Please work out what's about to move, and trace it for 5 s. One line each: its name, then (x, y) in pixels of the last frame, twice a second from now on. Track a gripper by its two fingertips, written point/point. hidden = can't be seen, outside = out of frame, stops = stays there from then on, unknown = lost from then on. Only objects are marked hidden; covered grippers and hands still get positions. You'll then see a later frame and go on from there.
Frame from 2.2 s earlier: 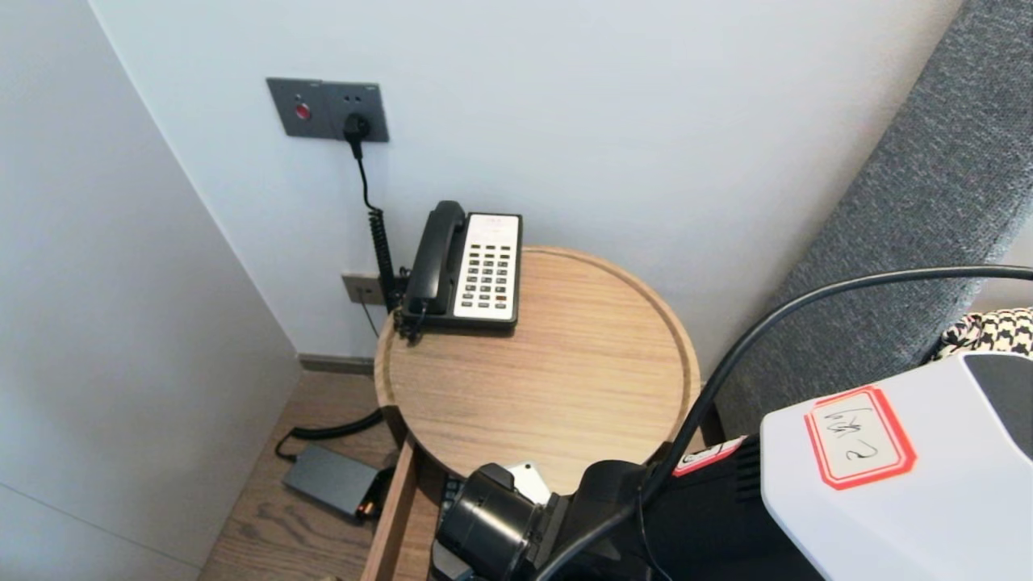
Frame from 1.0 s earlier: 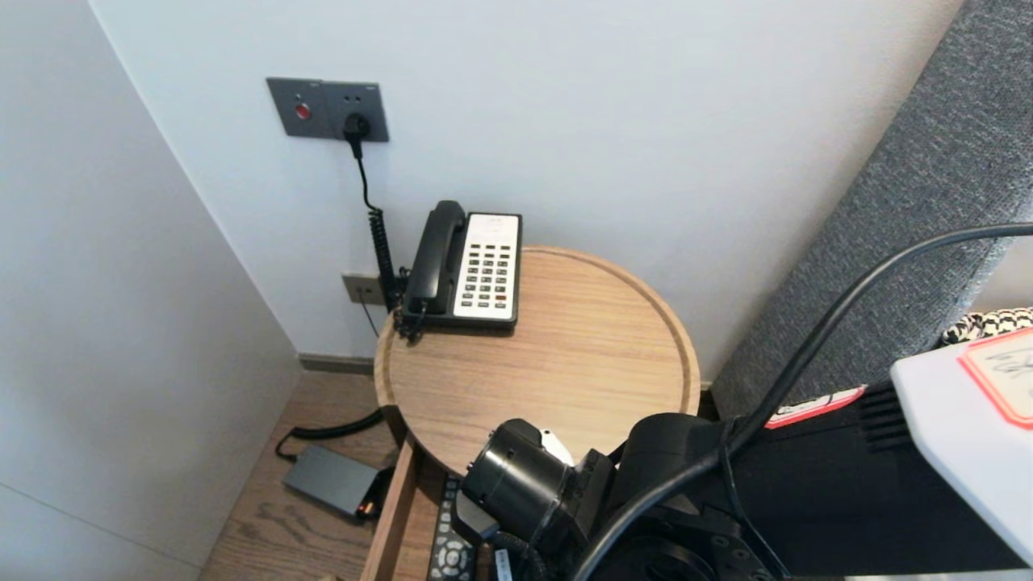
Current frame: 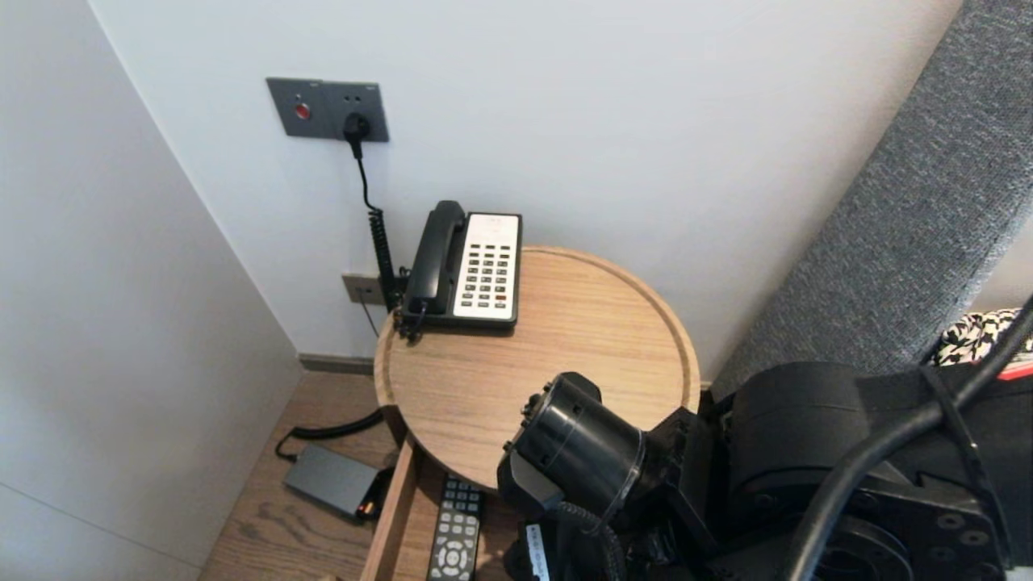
round white container: hidden (576, 515) (579, 440) (603, 399) (637, 385) stops
robot's right gripper: (513, 560)/(597, 535) (519, 503)/(600, 486) (528, 420)/(603, 416) (553, 392)/(625, 392) (590, 380)/(664, 382) (596, 389)/(668, 389) (594, 393)/(665, 393) (590, 393)/(667, 394) (589, 375)/(674, 379) (615, 309)/(708, 326) (648, 321)/(671, 328)

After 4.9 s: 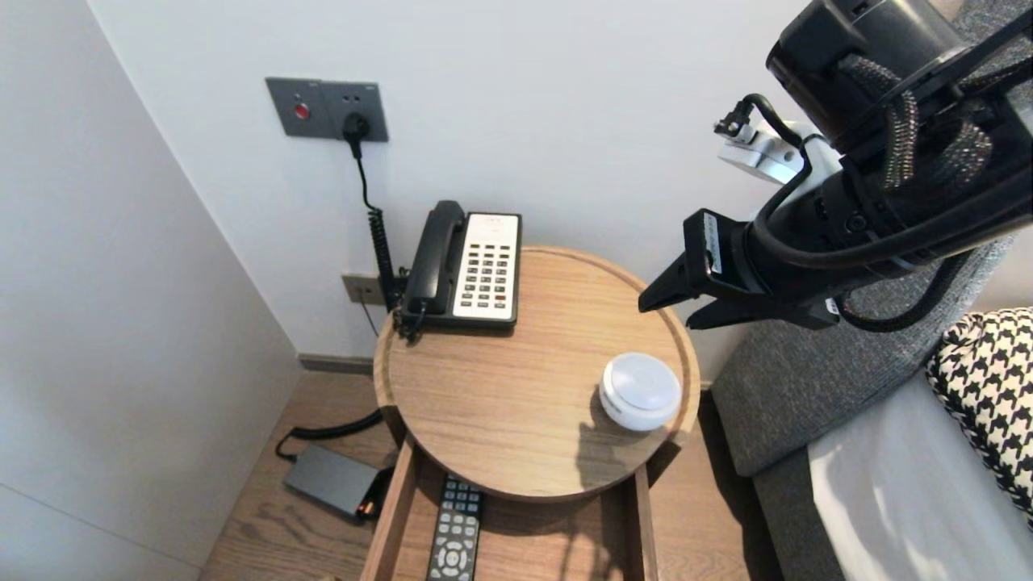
robot's right gripper: (640, 307)/(690, 320) (629, 410)/(633, 410) (585, 499)/(588, 499) (508, 558)/(512, 557) (467, 546)/(471, 545) (439, 556)/(470, 548) (411, 571)/(487, 546) (406, 567)/(493, 536) (405, 578)/(495, 543) (405, 579)/(496, 545) (400, 561)/(491, 533)

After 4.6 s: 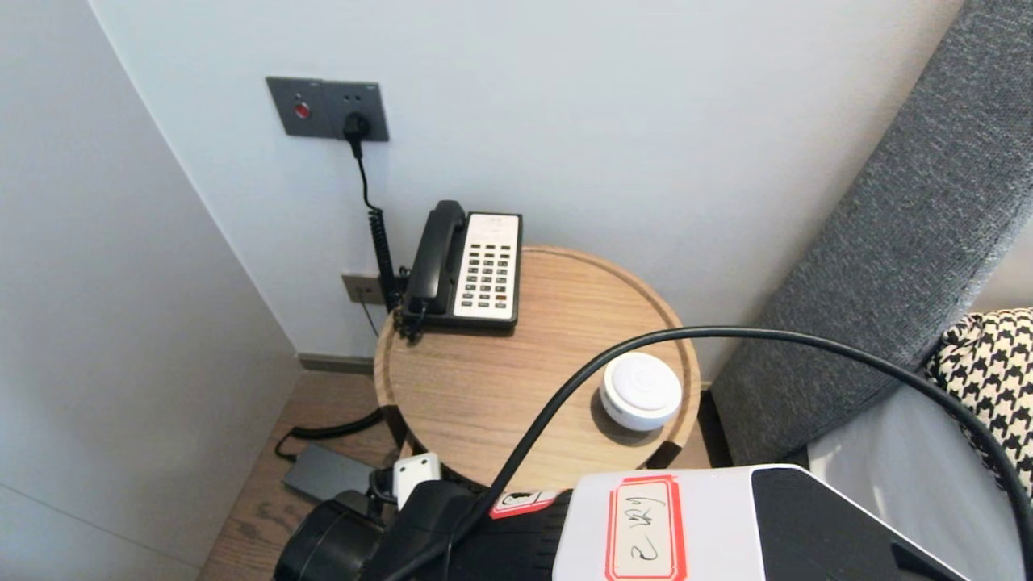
robot's right gripper: (405, 579)/(496, 545) (402, 555)/(492, 529) (410, 540)/(500, 519) (418, 536)/(506, 517) (430, 535)/(494, 520) (448, 536)/(492, 526) (451, 538)/(497, 532) (464, 529)/(509, 527) (465, 533)/(510, 528) (464, 541)/(508, 524) (459, 541)/(502, 515)

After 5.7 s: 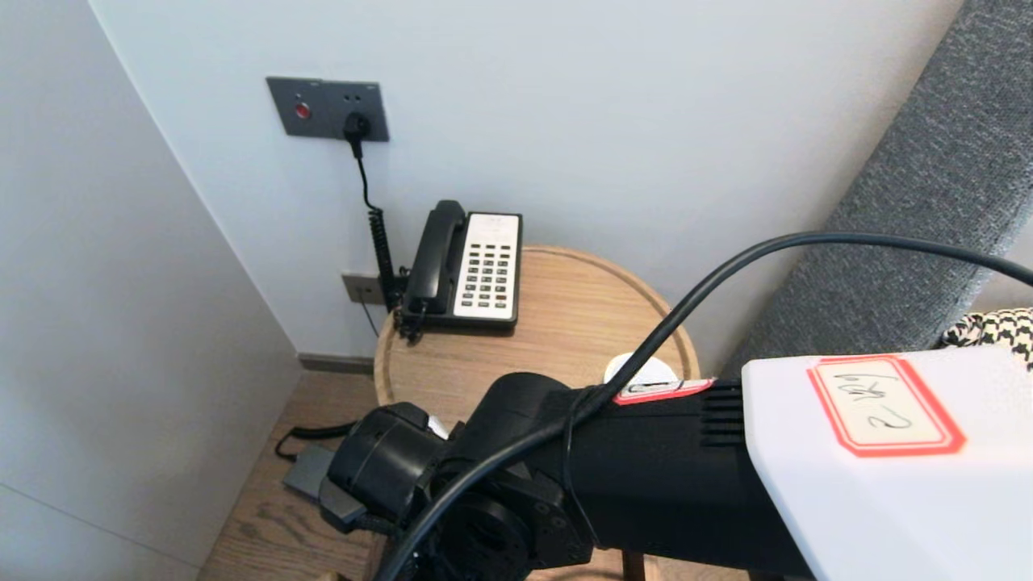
black remote control: hidden hidden hidden hidden hidden hidden (465, 512) (464, 469) (485, 413) (513, 388) (529, 378)
robot's right gripper: (450, 562)/(492, 526) (462, 576)/(501, 534) outside/(498, 536) outside/(505, 551) outside/(503, 569) outside/(493, 556) (425, 536)/(469, 488) (429, 457)/(475, 427) (455, 402)/(499, 386) (492, 375)/(534, 366) (497, 372)/(538, 364)

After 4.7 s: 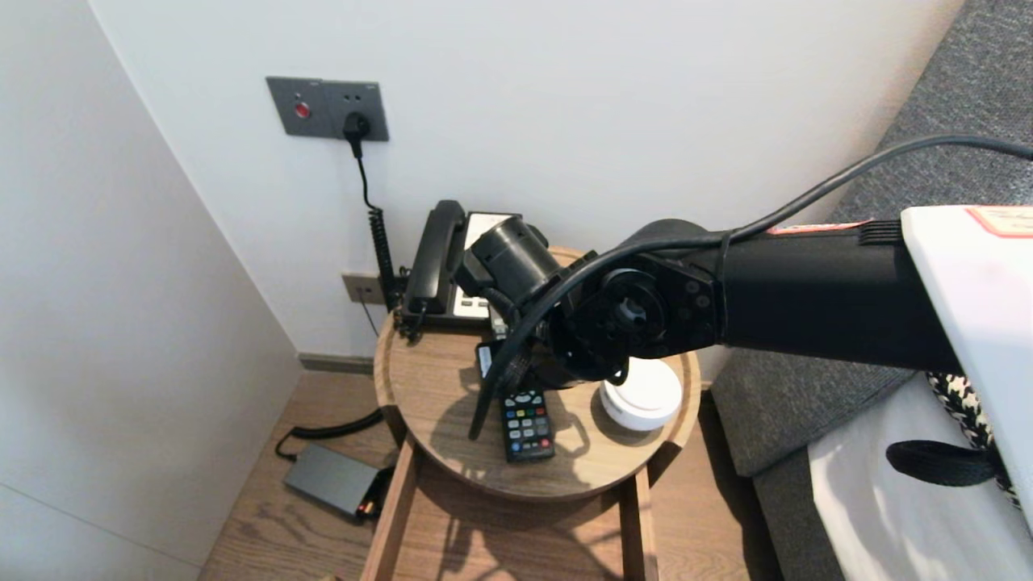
black remote control: (520, 384) (533, 375) (539, 374) (545, 373) stops
robot's right gripper: (494, 373)/(535, 364) (506, 365)/(546, 358) (513, 353)/(556, 350) (527, 353)/(568, 353) (529, 361)/(568, 361) (528, 363)/(567, 363) (517, 365)/(579, 364) (511, 336)/(590, 338) (534, 296)/(590, 301) (668, 358)/(672, 358) (733, 493)/(737, 492)

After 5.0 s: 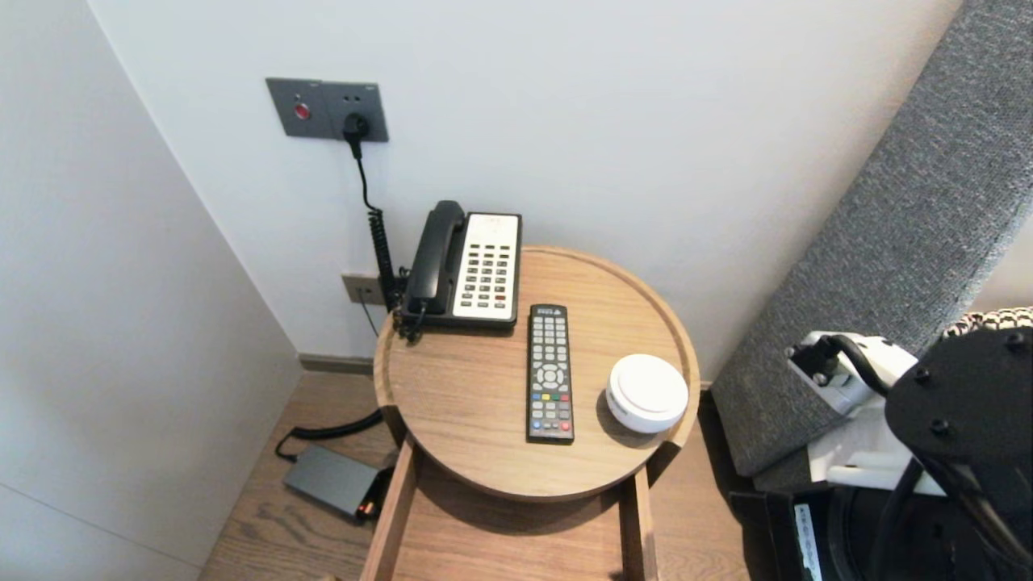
wooden nightstand drawer: (513, 549) (513, 549) (513, 549) (513, 549) (513, 549) (513, 549) (513, 548) (513, 548) (513, 547) (515, 525) (518, 503)
robot's right gripper: (733, 493)/(737, 492) (754, 562)/(758, 560) outside outside outside outside outside outside outside outside (670, 579)/(673, 579)

